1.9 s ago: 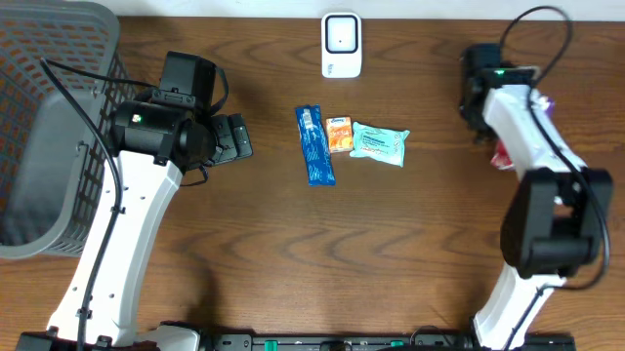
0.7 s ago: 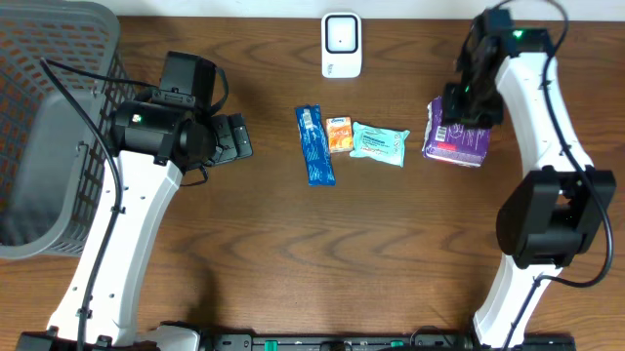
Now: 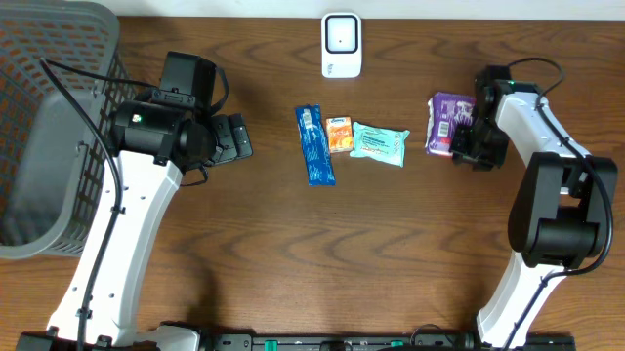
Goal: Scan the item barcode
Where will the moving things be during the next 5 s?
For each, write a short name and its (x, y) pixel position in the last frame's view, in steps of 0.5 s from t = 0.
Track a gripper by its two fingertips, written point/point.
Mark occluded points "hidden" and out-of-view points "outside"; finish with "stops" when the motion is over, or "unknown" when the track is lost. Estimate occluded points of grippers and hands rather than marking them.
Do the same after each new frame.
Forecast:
mint green wipes packet: (379, 143) (379, 143) (379, 143) (379, 143) (379, 143) (379, 143) (379, 143) (383, 141) (393, 136) (403, 132) hidden
right gripper: (456, 139)/(453, 153) (476, 130)/(472, 144) (436, 114)/(432, 134) (393, 107)/(389, 128) (355, 100)/(353, 122) (348, 98)/(349, 121) (365, 111)/(368, 130) (388, 121)/(391, 135) (397, 115)/(400, 130) (406, 110)/(409, 124) (399, 108)/(403, 122)

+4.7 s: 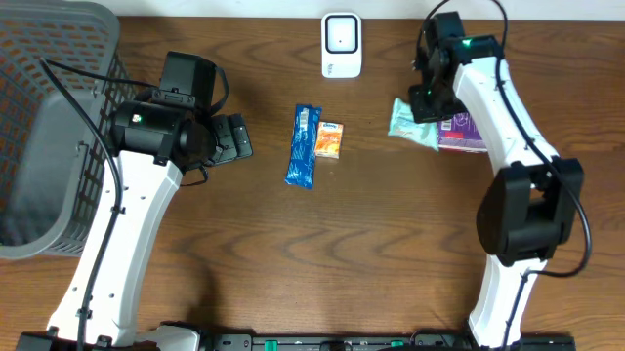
mint green wipes packet: (415, 124) hidden hidden (366, 136) (368, 145) (374, 146) (396, 131) (412, 121) stops
right gripper: (414, 102)/(417, 117) (390, 112)/(394, 126) (362, 125)/(368, 140) (342, 138)/(347, 155) (368, 119)/(369, 137) (373, 129)/(372, 141) (397, 110)/(397, 123) (407, 90)/(406, 106) (375, 86)/(372, 104) (322, 126)/(321, 143) (329, 129)/(329, 147)

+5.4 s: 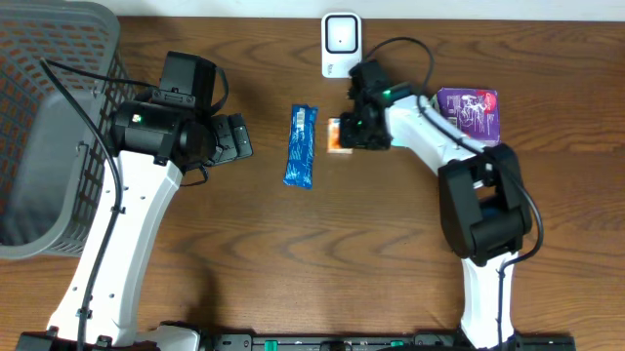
mint green wipes packet: (412, 121) (421, 123) (426, 124) stops
small orange packet: (340, 136) (371, 130) (391, 126) (393, 126) (395, 125) (395, 125) (395, 125) (395, 125) hidden hidden (395, 125)
blue Oreo packet: (301, 146) (301, 146) (301, 146) (301, 146) (301, 146) (301, 146) (301, 146) (301, 146) (338, 146) (369, 137) (371, 137)
right gripper: (342, 127)/(342, 144) (349, 107)/(346, 125) (338, 103)/(335, 122) (303, 121)/(300, 141) (276, 136)/(274, 157) (282, 137)/(283, 157) (293, 132)/(294, 151) (296, 135)/(296, 144) (334, 133)/(334, 144) (360, 129)/(363, 141) (355, 140)/(361, 154)

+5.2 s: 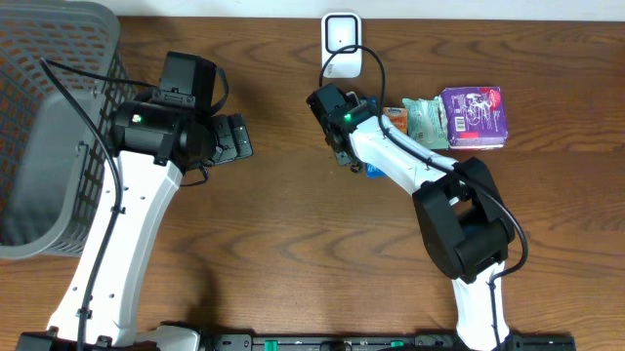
blue Oreo packet: (372, 137) (366, 140) (359, 143) (348, 149) (348, 149) (346, 150) (332, 154) (319, 158) (323, 160) (333, 161) (337, 158)
right gripper: (353, 144)/(360, 158) (347, 137)/(353, 151) (341, 131)/(346, 143) (336, 129)/(339, 143) (313, 140)/(320, 158) (318, 139)/(325, 154) (314, 139)/(319, 150) (311, 139)/(313, 146) (324, 125)/(326, 139) (340, 113)/(344, 133) (333, 143)/(344, 146)

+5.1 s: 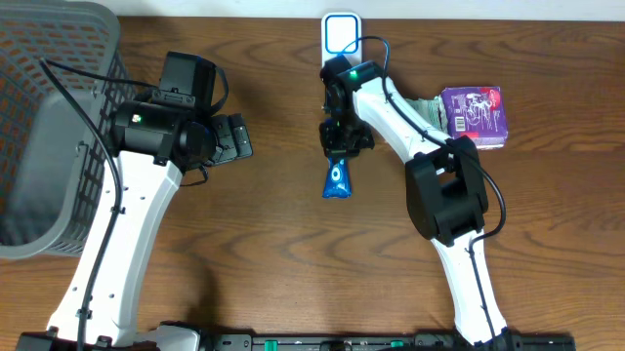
purple package: (474, 118) (474, 118) (474, 118) (474, 118) (474, 118) (474, 118) (474, 118) (474, 118) (447, 122) (413, 127) (387, 131)
mint green wipes packet: (426, 124) (426, 124) (426, 124) (426, 124) (426, 124) (426, 124) (426, 124) (426, 124) (400, 131) (369, 141) (345, 148)
small orange packet: hidden (395, 125) (395, 125) (395, 125) (395, 125) (395, 125) (395, 125) (395, 125) (370, 134) (339, 145) (315, 153)
blue Oreo packet: (338, 157) (339, 82) (335, 41) (335, 55) (369, 59) (520, 78) (611, 123) hidden hidden hidden (623, 136)
right gripper: (331, 151)/(344, 150) (335, 73)/(343, 77) (335, 29)/(340, 37) (333, 44)/(338, 52) (371, 44)/(375, 53) (523, 59)/(529, 68) outside (499, 75)/(512, 78) (465, 92)/(472, 97) (422, 112)/(422, 122) (397, 121)/(394, 132)

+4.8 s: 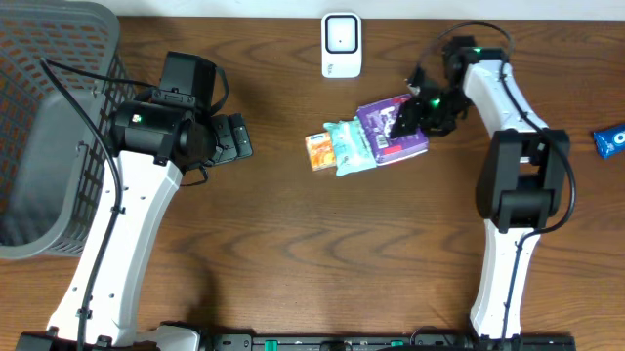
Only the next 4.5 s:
purple package: (393, 130) (379, 134) (372, 136) (372, 136) (388, 126) (403, 117) (419, 111) (396, 120) (383, 130) (382, 132)
mint green wipes packet: (350, 146) (337, 151) (331, 153) stops
small orange packet: (320, 151) (308, 156) (302, 158) stops
right gripper: (396, 125)/(393, 137) (398, 116)/(397, 126) (391, 118)/(388, 128) (389, 118)/(386, 128) (400, 104)/(399, 115) (411, 90)/(413, 102) (389, 101)/(395, 113) (364, 95)/(369, 111) (369, 86)/(370, 104) (390, 117)/(387, 129)

